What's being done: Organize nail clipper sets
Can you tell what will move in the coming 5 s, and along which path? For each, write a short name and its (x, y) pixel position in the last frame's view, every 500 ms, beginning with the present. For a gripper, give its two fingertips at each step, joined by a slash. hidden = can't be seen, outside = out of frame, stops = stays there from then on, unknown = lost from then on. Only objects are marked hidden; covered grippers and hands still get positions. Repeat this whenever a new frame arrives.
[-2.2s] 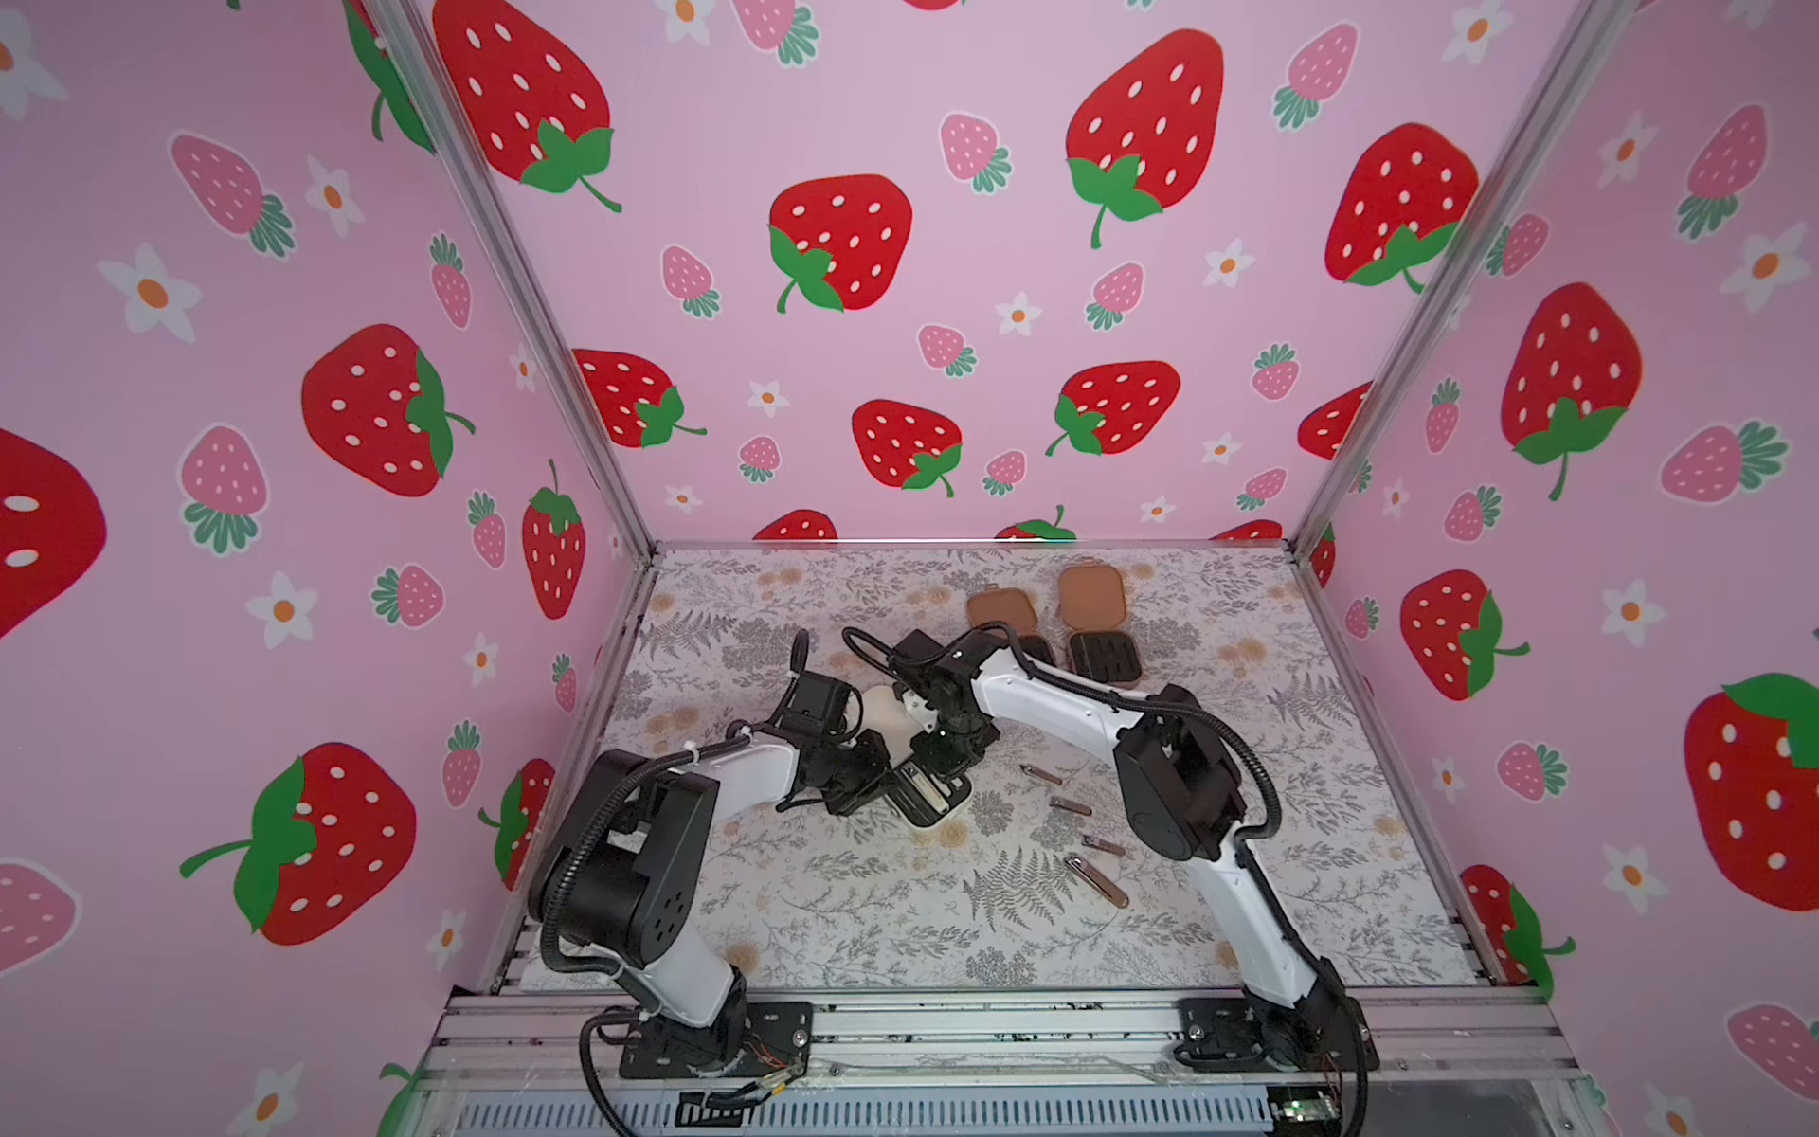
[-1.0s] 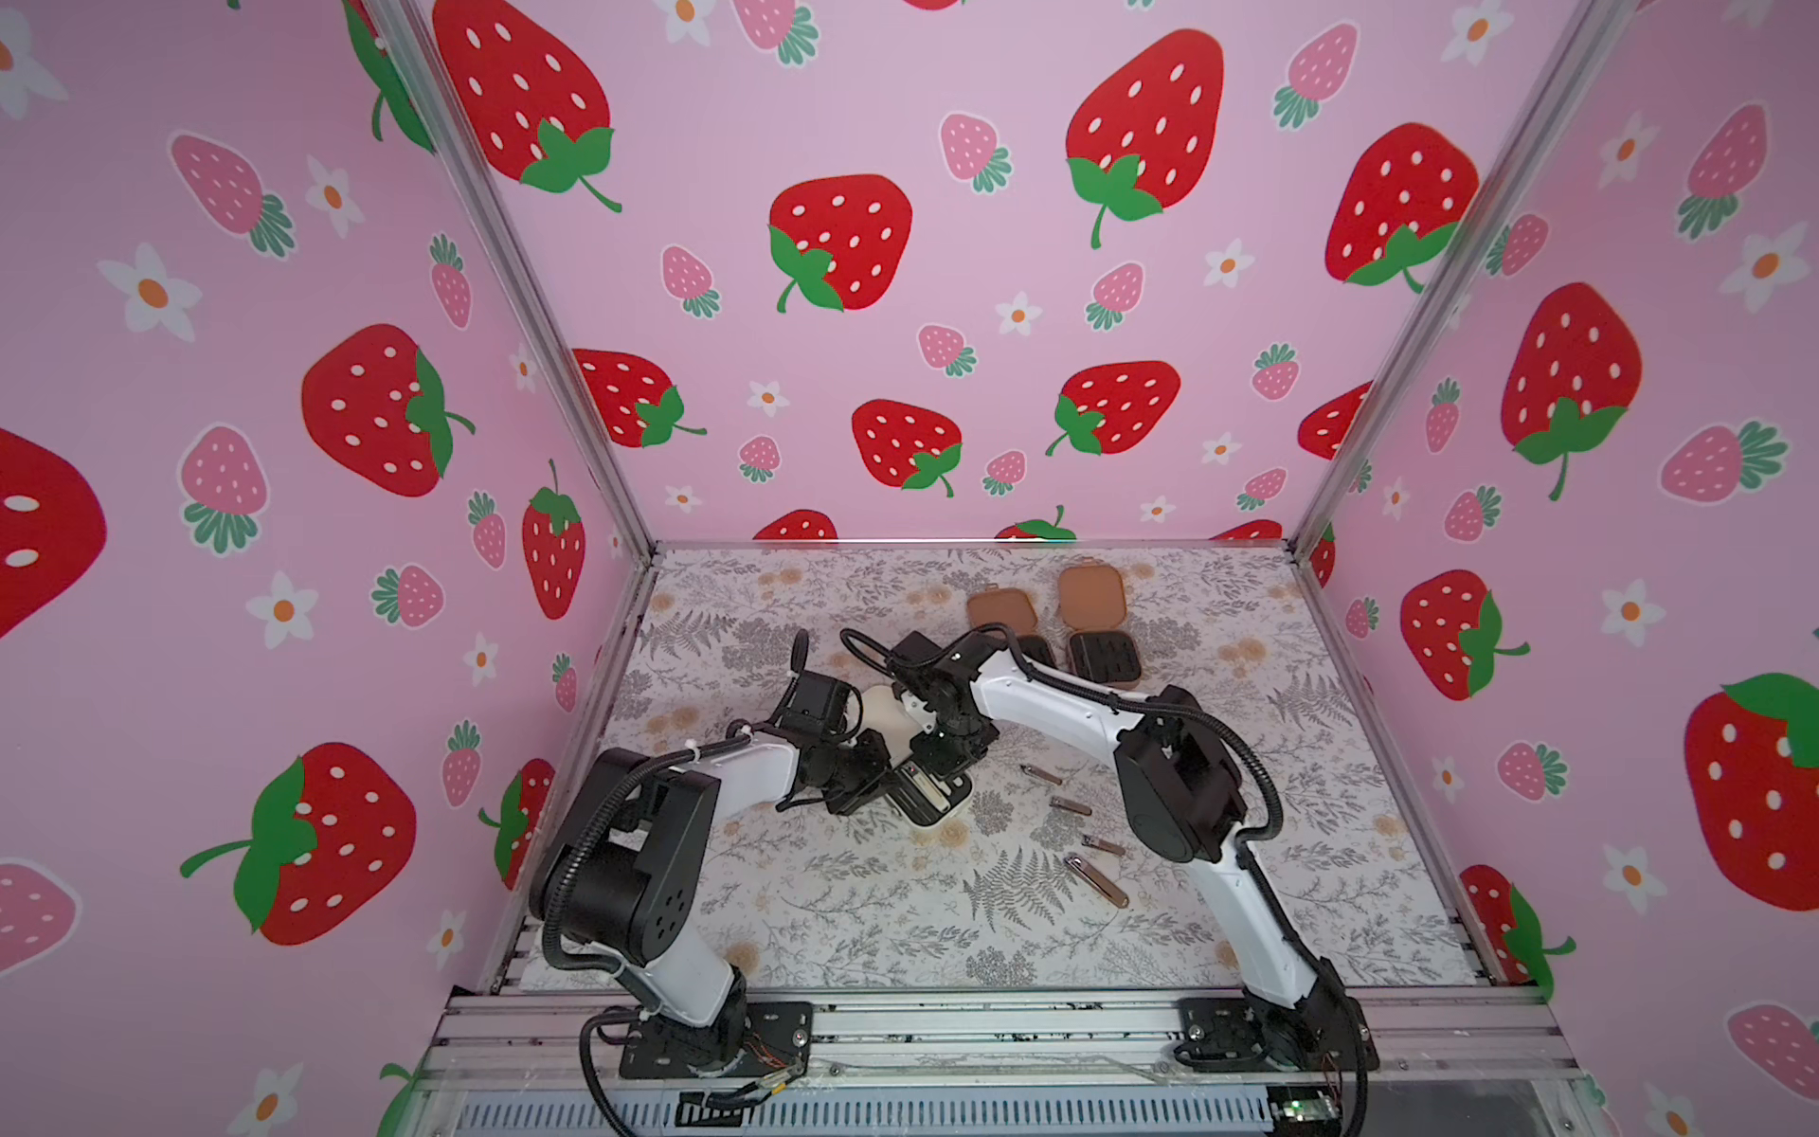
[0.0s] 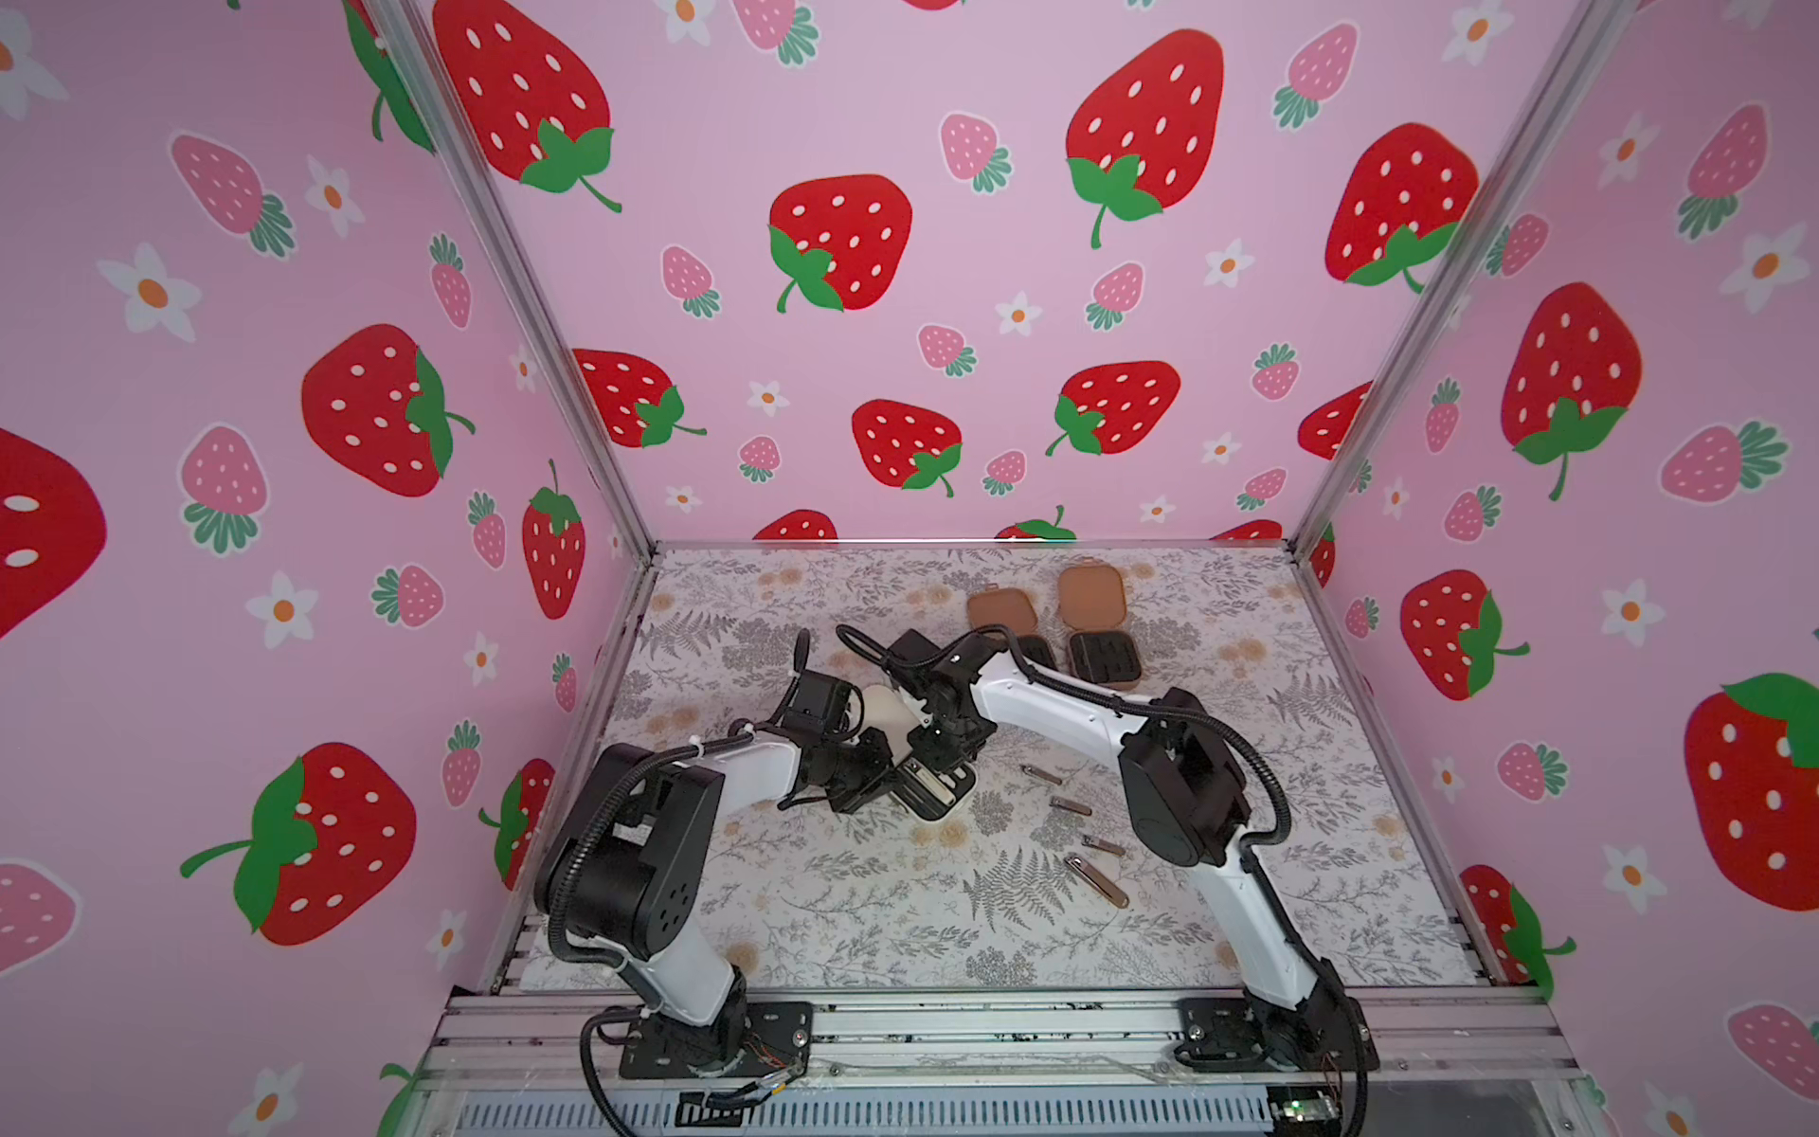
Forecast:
robot's left gripper: (904, 777)/(904, 777) (904, 777)/(904, 777) (904, 777)/(904, 777) (904, 776)/(904, 776) (904, 776)/(904, 776) (904, 776)/(904, 776) (904, 776)/(904, 776) (904, 776)/(904, 776) (872, 768)/(897, 753) (834, 781)/(870, 757) (832, 777)/(867, 754)

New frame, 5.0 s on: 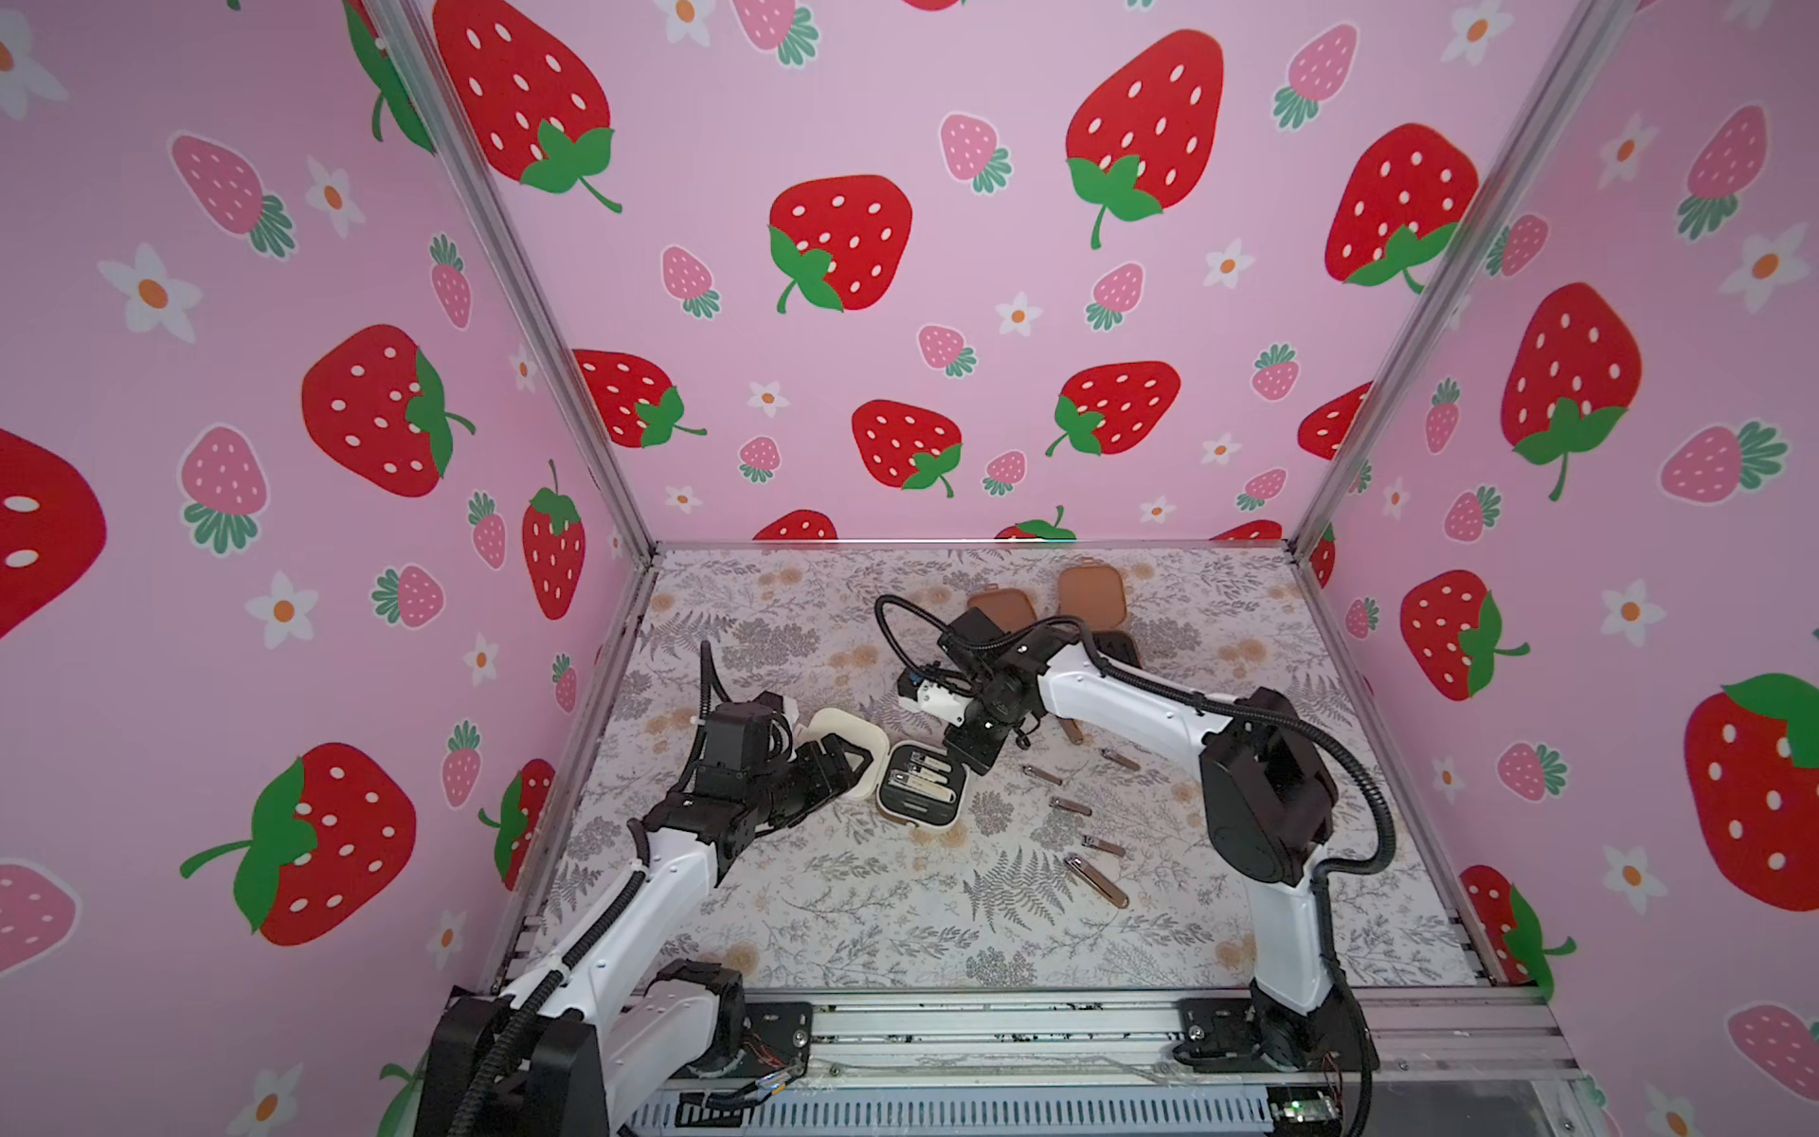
robot's left gripper: (832, 777)/(867, 754) (821, 768)/(855, 747) (833, 767)/(868, 748) (881, 752)/(916, 741) (897, 766)/(930, 757) (867, 768)/(903, 757) stops
robot's right gripper: (951, 757)/(952, 756) (932, 743)/(933, 742) (932, 753)/(945, 732) (976, 700)/(1019, 683) (944, 719)/(977, 718) (939, 765)/(961, 765) (940, 782)/(961, 782) stops

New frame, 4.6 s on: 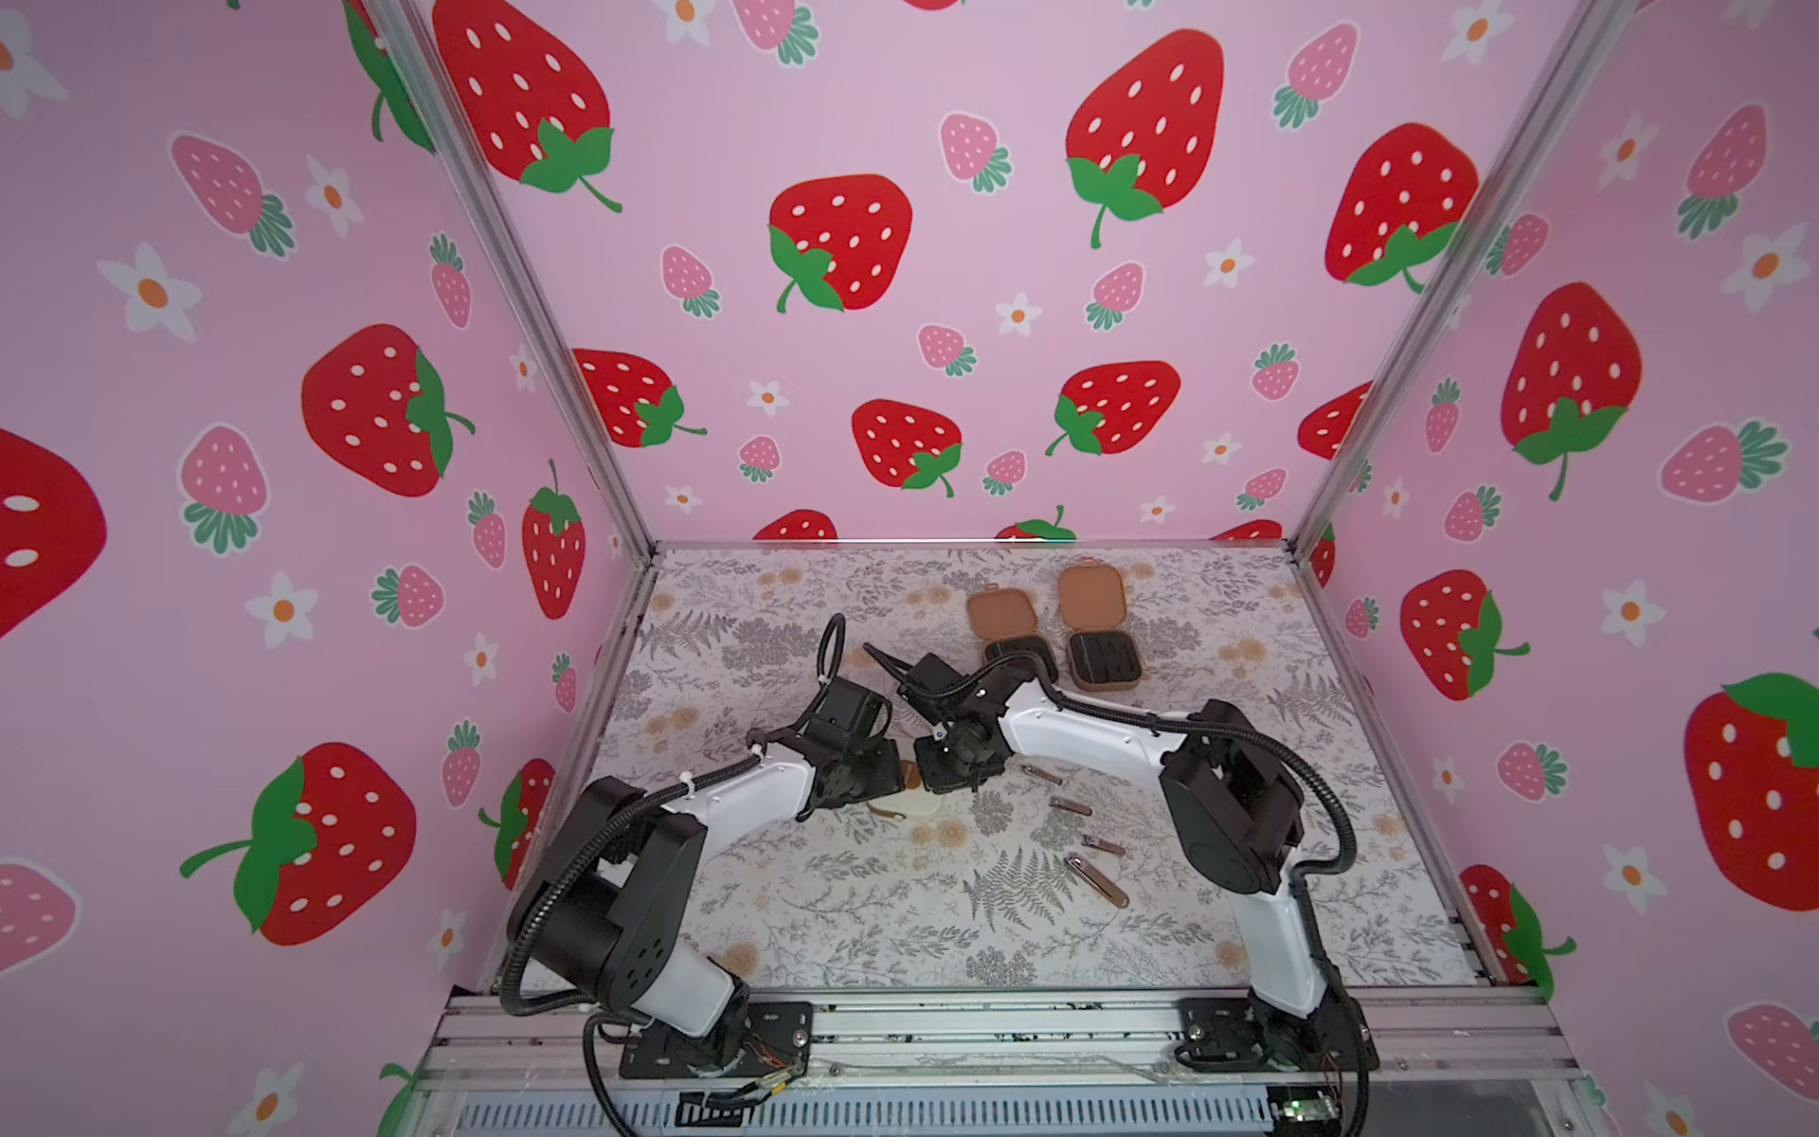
cream manicure case: (912, 776) (912, 776) (904, 779) (879, 781) (850, 790) stops
robot's left gripper: (866, 776)/(903, 766) (868, 776)/(904, 766) (867, 776)/(904, 766) (835, 780)/(875, 766) (784, 738)/(831, 714) (855, 709)/(897, 695) (899, 698)/(936, 686) stops
robot's right gripper: (939, 784)/(954, 781) (936, 793)/(950, 793) (928, 794)/(942, 797) (899, 789)/(915, 793) (879, 790)/(902, 793) (987, 683)/(1015, 679) (1050, 658)/(1073, 650) (1050, 660)/(1070, 655) (1048, 658)/(1066, 653) (1037, 656)/(1060, 648) (1033, 640)/(1054, 631)

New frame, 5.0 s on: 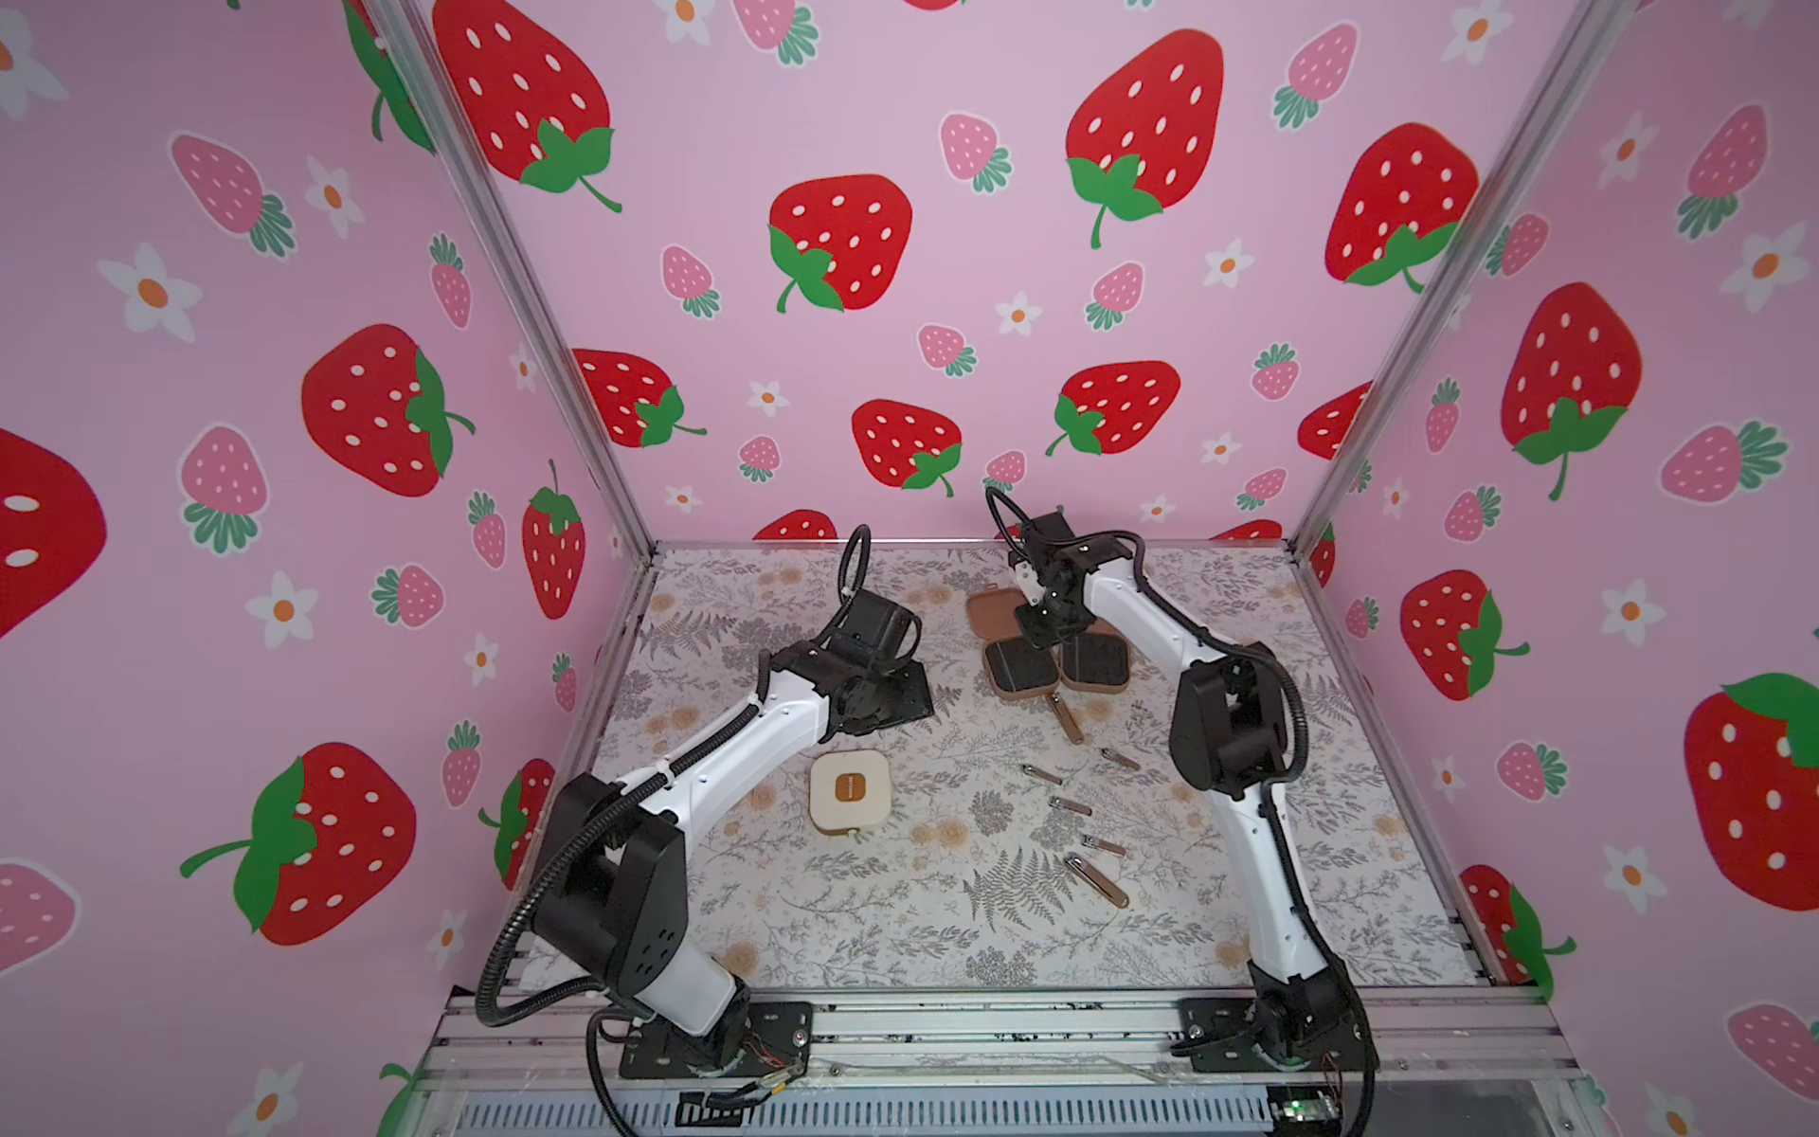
brown manicure case: (1009, 640) (1006, 640) (968, 662) (943, 711) (938, 759) stops
large rose-gold nail clipper: (1097, 878) (1097, 878) (1097, 878) (1097, 878) (1097, 878) (1097, 878) (1097, 878) (1097, 878) (1083, 868) (1031, 824) (963, 786)
robot's left gripper: (892, 705)/(930, 693) (892, 707)/(930, 695) (877, 716)/(915, 704) (851, 734)/(889, 720) (853, 752)/(891, 737) (857, 780)/(894, 765) stops
robot's right gripper: (1033, 640)/(1054, 631) (1036, 653)/(1053, 646) (1014, 665)/(1027, 658) (961, 724)/(974, 714) (969, 774)/(987, 760) (1013, 790)/(1039, 772) (1083, 883)/(1119, 866) (1081, 883)/(1106, 872) (1088, 884)/(1101, 878) (1016, 807)/(1028, 802) (947, 783)/(958, 778)

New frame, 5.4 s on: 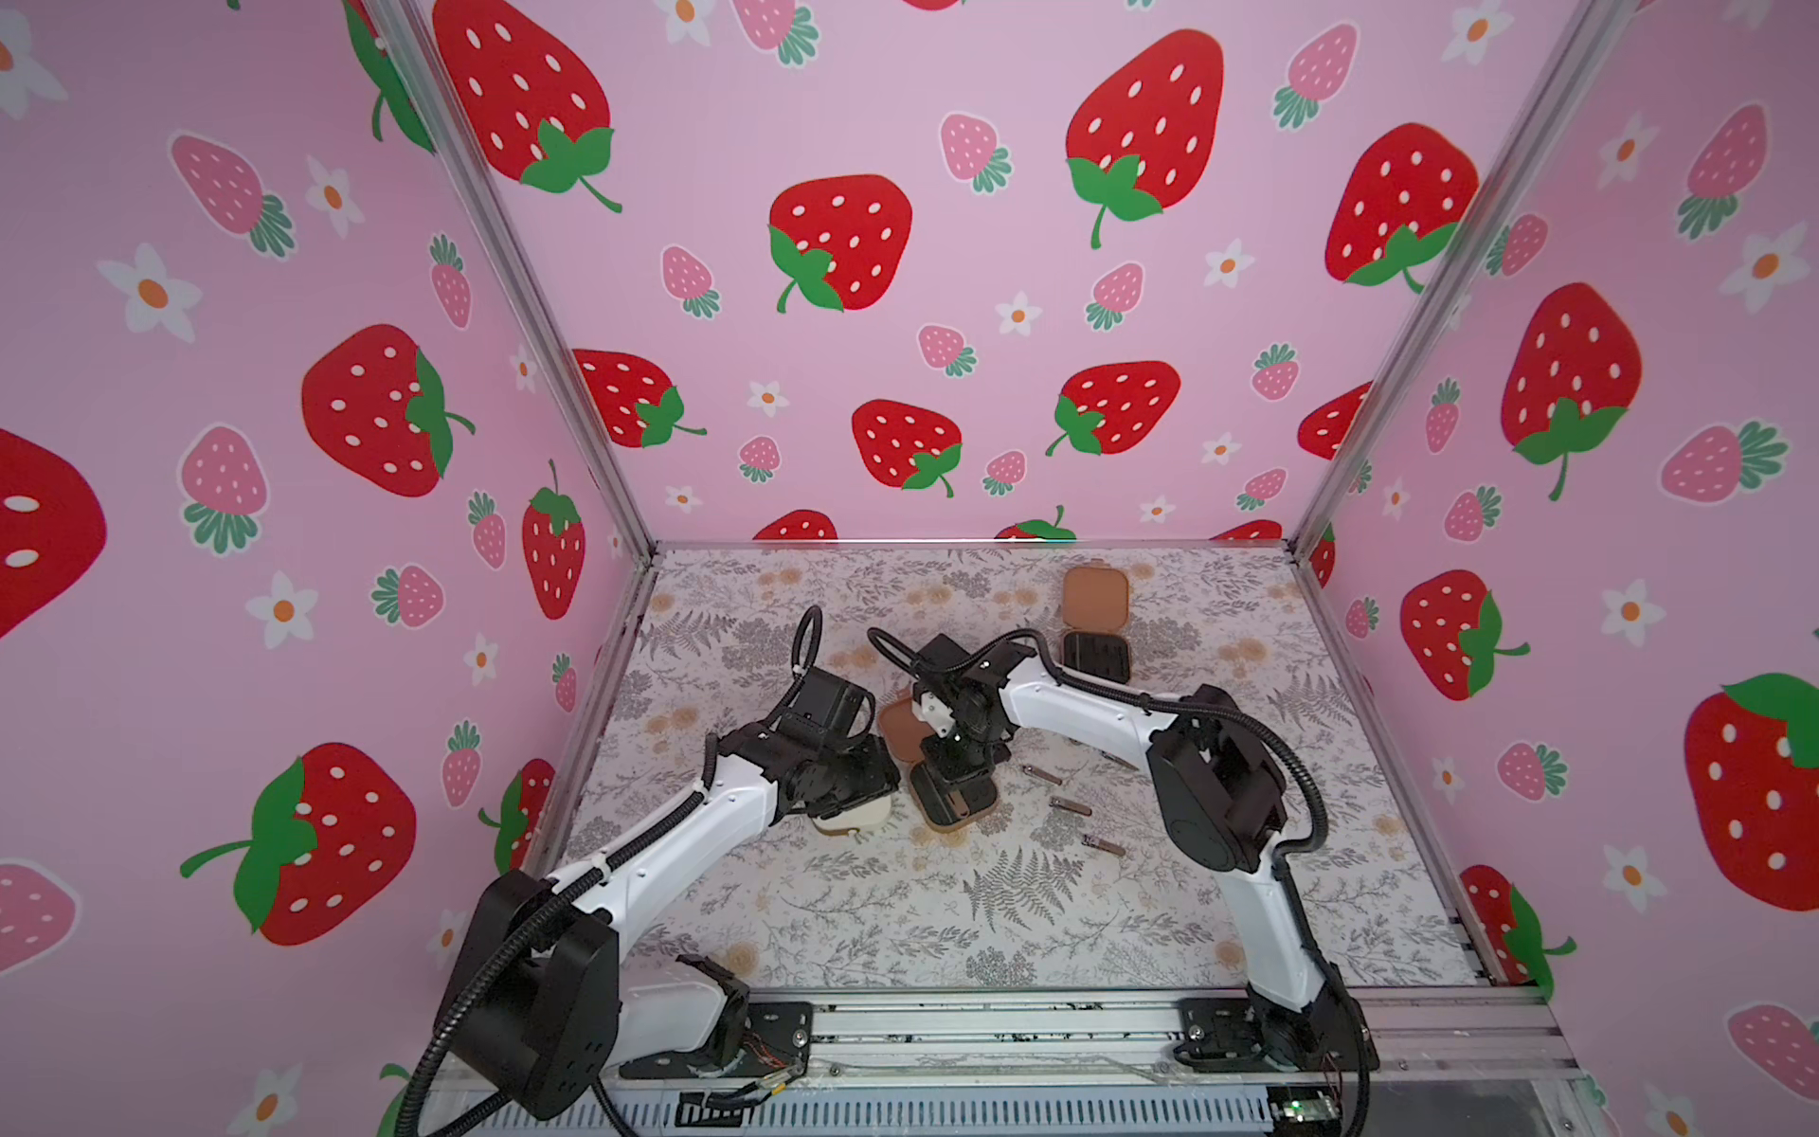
robot's left gripper: (866, 785)/(900, 770) (863, 784)/(897, 768) (863, 786)/(897, 770) (864, 785)/(898, 770) (864, 786)/(898, 770) (865, 784)/(899, 768) (866, 790)/(900, 774) (870, 790)/(897, 777) (896, 787)/(896, 787) (928, 784)/(928, 784) (920, 785)/(920, 785)

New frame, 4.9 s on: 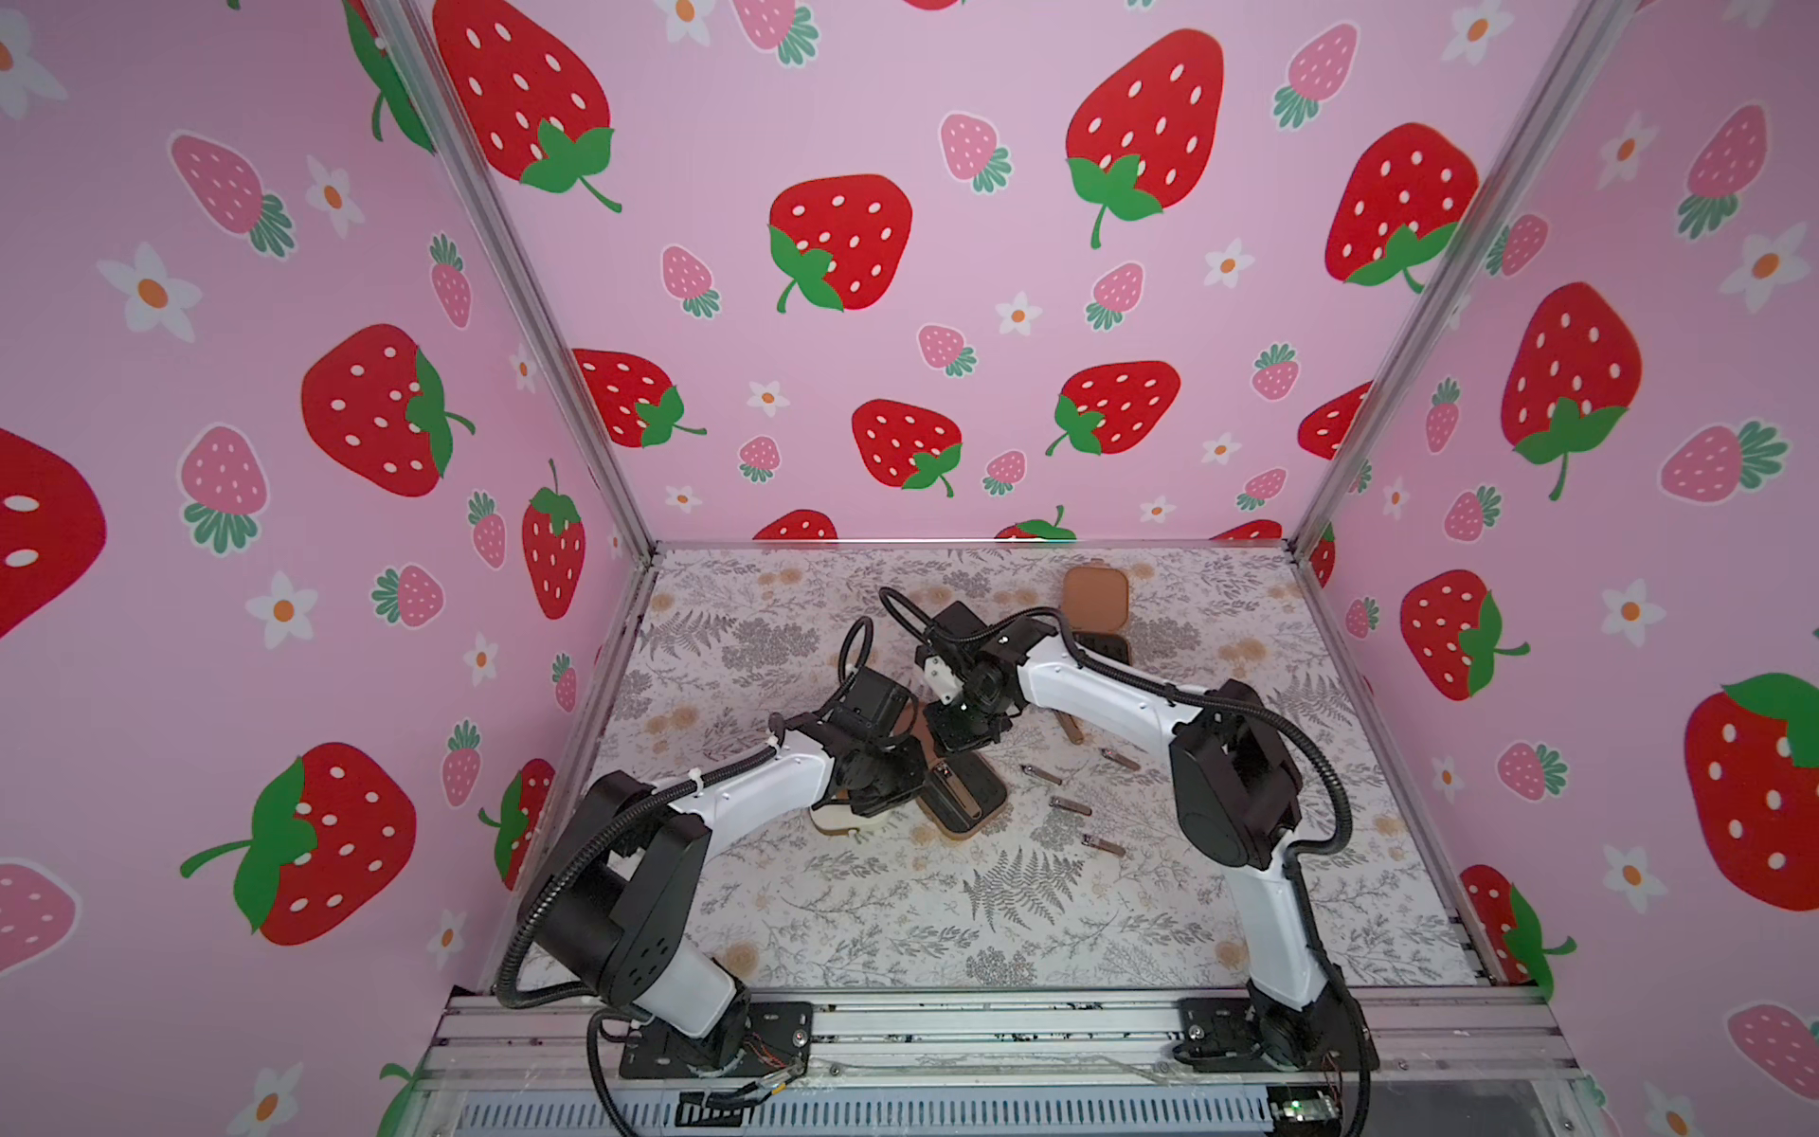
robot's right gripper: (936, 752)/(945, 749) (933, 759)/(942, 756) (936, 769)/(943, 767) (940, 774)/(947, 771) (939, 773)/(947, 769) (950, 740)/(962, 734) (1005, 766)/(1018, 762) (1018, 761)/(1031, 757) (1060, 749)/(1077, 746) (1113, 763)/(1144, 752) (1113, 764)/(1141, 750)

